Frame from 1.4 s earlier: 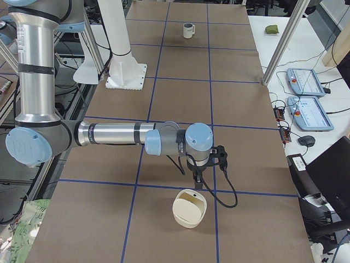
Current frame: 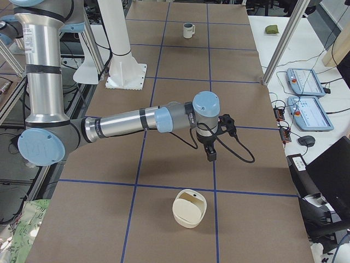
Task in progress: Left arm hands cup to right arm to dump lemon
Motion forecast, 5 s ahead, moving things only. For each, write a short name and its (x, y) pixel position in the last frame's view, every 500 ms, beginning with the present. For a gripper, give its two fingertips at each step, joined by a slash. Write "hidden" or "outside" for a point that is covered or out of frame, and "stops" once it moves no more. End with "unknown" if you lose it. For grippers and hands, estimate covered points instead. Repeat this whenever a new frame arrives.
white mug: (189, 31) (189, 31) (189, 31) (189, 31) (189, 31) (189, 31) (194, 29) (202, 28) (218, 34) (217, 40) (217, 46)
robot's left gripper: outside/(205, 5) (195, 14)/(194, 18) (190, 20)/(190, 25) (190, 23)/(190, 28) (190, 25)/(190, 29) (190, 28)/(190, 28) (190, 24)/(190, 24) (201, 24)/(201, 24) (216, 30)/(216, 30) (218, 38)/(218, 38) (220, 43)/(220, 43)
robot's right gripper: (203, 139)/(210, 156) (203, 131)/(212, 146) (204, 127)/(212, 142) (205, 126)/(213, 141) (205, 126)/(213, 141) (205, 125)/(213, 141) (209, 119)/(218, 133) (217, 106)/(228, 118) (223, 86)/(234, 95) (212, 68)/(222, 76) (202, 56)/(211, 63)

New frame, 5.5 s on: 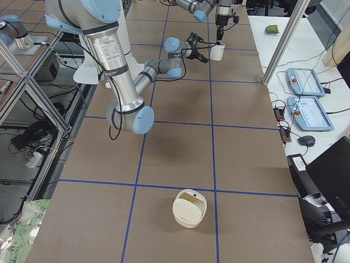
white mug: (217, 51) (214, 53) (212, 55) (209, 56) (207, 56) (205, 56) (205, 57) (206, 58) (207, 61) (210, 73) (210, 96)
robot's left gripper: (217, 48)/(217, 48) (213, 51)/(213, 51) (210, 52)/(210, 52) (209, 51)/(209, 52) (207, 52)/(207, 52) (205, 52)/(206, 52) (205, 52)/(205, 52) (204, 50)/(204, 51) (212, 42)/(214, 43) (216, 38)/(219, 40) (217, 37)/(220, 39)
robot's right gripper: (198, 54)/(207, 61) (200, 56)/(209, 62) (200, 56)/(209, 62) (200, 56)/(209, 62) (200, 56)/(210, 62) (201, 56)/(210, 62) (201, 57)/(209, 62) (201, 57)/(209, 62) (204, 61)/(212, 66) (206, 73)/(214, 80) (206, 89)/(212, 100)

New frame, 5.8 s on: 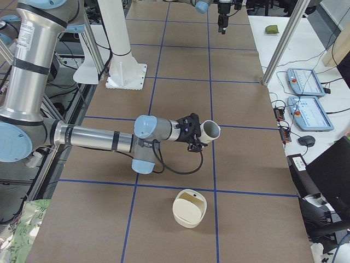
white mug: (209, 131) (193, 153) (189, 163) (189, 169) (194, 172) (196, 173) (196, 174) (198, 178) (198, 178) (197, 176) (196, 174)
yellow lemon slice: hidden (188, 156) hidden hidden hidden hidden hidden (195, 200) hidden hidden hidden
robot's right gripper: (204, 128)/(206, 145) (191, 144)/(190, 161) (189, 150)/(185, 167) (190, 157)/(185, 171) (198, 162)/(191, 173) (203, 165)/(194, 171) (204, 168)/(195, 170) (206, 174)/(198, 171) (205, 177)/(196, 171) (203, 176)/(194, 169) (203, 171)/(195, 166)

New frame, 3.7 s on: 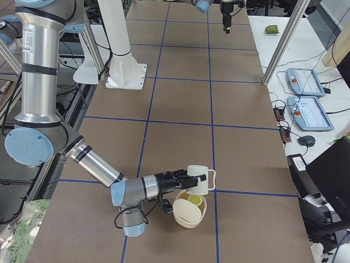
white mug: (199, 180) (198, 177) (197, 175) (196, 171) (194, 165) (194, 161) (219, 145) (244, 129) (250, 110) (247, 93) (235, 78)
robot's right gripper: (207, 176)/(198, 172) (203, 177)/(195, 170) (203, 175)/(194, 168) (202, 166)/(194, 165) (196, 153)/(191, 163) (192, 147)/(193, 163) (211, 131)/(213, 150) (237, 124)/(242, 141) (249, 107)/(256, 118) (240, 84)/(247, 89) (230, 71)/(237, 74)

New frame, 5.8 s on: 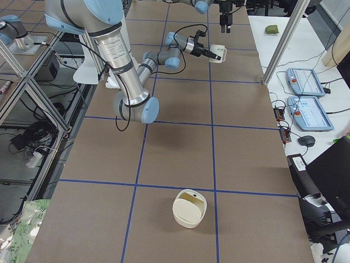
white mug: (218, 54) (217, 53) (216, 52) (216, 52) (216, 52) (216, 52) (215, 52) (218, 48) (221, 45) (225, 41) (238, 35)
robot's left gripper: (223, 34)/(228, 35) (217, 40)/(221, 40) (214, 44)/(217, 44) (214, 46)/(216, 46) (212, 48)/(214, 48) (212, 49)/(212, 49) (211, 50)/(212, 50) (211, 51)/(211, 51) (214, 48)/(214, 48) (221, 40)/(221, 40) (235, 33)/(235, 33)

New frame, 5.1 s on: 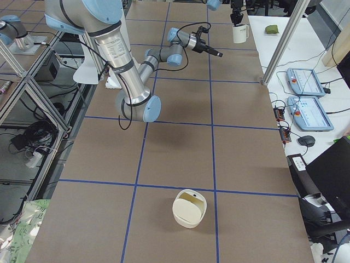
white mug: (240, 34) (238, 24) (236, 15) (224, 16) (210, 21) (196, 26) (192, 29) stops
robot's left gripper: (237, 31)/(238, 31) (241, 17)/(241, 17) (233, 10)/(233, 10) (217, 15)/(217, 15) (200, 18)/(200, 19) (193, 23)/(193, 23) (190, 27)/(190, 27) (190, 26)/(190, 28) (198, 14)/(196, 19) (213, 0)/(212, 6) outside
robot's right gripper: (218, 53)/(224, 56) (226, 53)/(232, 60) (227, 55)/(232, 66) (231, 63)/(235, 76) (222, 79)/(227, 91) (207, 96)/(211, 109) (204, 97)/(208, 111) (204, 95)/(207, 109) (206, 98)/(209, 112) (204, 111)/(208, 127) (199, 127)/(203, 144)

